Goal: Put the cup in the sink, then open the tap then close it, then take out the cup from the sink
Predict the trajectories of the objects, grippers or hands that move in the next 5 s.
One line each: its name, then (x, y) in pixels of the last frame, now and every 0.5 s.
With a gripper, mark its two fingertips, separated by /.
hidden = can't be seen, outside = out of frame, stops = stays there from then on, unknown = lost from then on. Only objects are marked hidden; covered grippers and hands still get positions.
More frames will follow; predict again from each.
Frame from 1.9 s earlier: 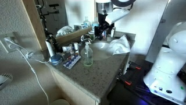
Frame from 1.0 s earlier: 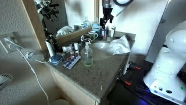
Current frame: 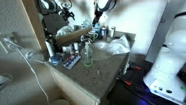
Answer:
green and white mug: (92, 35) (92, 35) (92, 35) (92, 35) (92, 35) (92, 35) (92, 35) (93, 35) (94, 35) (99, 39) (103, 44)
gripper: (97, 22)/(94, 27) (96, 25)/(93, 29) (95, 29)/(93, 32) (93, 31)/(91, 34) (92, 32)/(90, 35) (91, 35)/(90, 37) (91, 36)/(91, 36) (91, 35)/(91, 36) (93, 35)/(92, 35) (98, 38)/(98, 38) (102, 44)/(101, 44)

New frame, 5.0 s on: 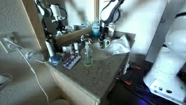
green and white mug: (103, 44) (100, 47) (97, 49) (95, 50) (92, 51) (92, 51) (92, 52) (93, 52) (92, 52) stops
gripper: (102, 44)/(101, 44) (99, 48)/(99, 48) (95, 50)/(94, 50) (91, 51)/(91, 51) (90, 52)/(90, 52) (91, 51)/(90, 52) (92, 53)/(91, 53) (92, 53)/(92, 53) (91, 54)/(90, 54) (91, 52)/(90, 55) (91, 50)/(89, 55)

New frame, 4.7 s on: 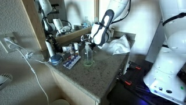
gripper: (91, 51)/(89, 55) (91, 50)/(89, 54) (91, 47)/(89, 51) (93, 46)/(91, 50) (93, 39)/(91, 44) (91, 34)/(89, 39) (89, 33)/(85, 37) (88, 35)/(86, 38) (86, 37)/(85, 38) stops

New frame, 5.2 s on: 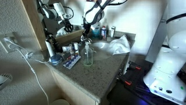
gripper: (86, 37)/(85, 37) (85, 36)/(85, 36) (85, 36)/(85, 36) (85, 36)/(85, 36) (85, 36)/(85, 36) (85, 36)/(85, 36) (84, 29)/(82, 31) (86, 23)/(82, 27) (86, 23)/(82, 27) (87, 24)/(83, 28) (88, 26)/(84, 30)

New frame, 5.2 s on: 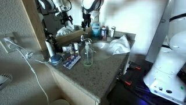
gripper: (88, 27)/(84, 31) (88, 28)/(85, 32) (89, 30)/(85, 34) (89, 33)/(86, 36) (87, 34)/(86, 35) (88, 34)/(86, 35) (89, 36)/(87, 37) (89, 36)/(87, 37) (95, 36)/(91, 39) (98, 40)/(94, 42) (99, 44)/(96, 47)

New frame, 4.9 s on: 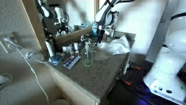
green and white mug: (90, 52) (90, 52) (90, 52) (90, 52) (90, 52) (90, 52) (90, 51) (91, 50) (95, 49) (97, 45) (97, 40)
gripper: (99, 43)/(96, 46) (98, 47)/(95, 50) (97, 50)/(95, 53) (96, 51)/(94, 54) (95, 54)/(93, 55) (94, 54)/(94, 55) (94, 54)/(94, 54) (94, 52)/(94, 52) (99, 52)/(98, 52) (101, 46)/(100, 47) (101, 41)/(101, 42)

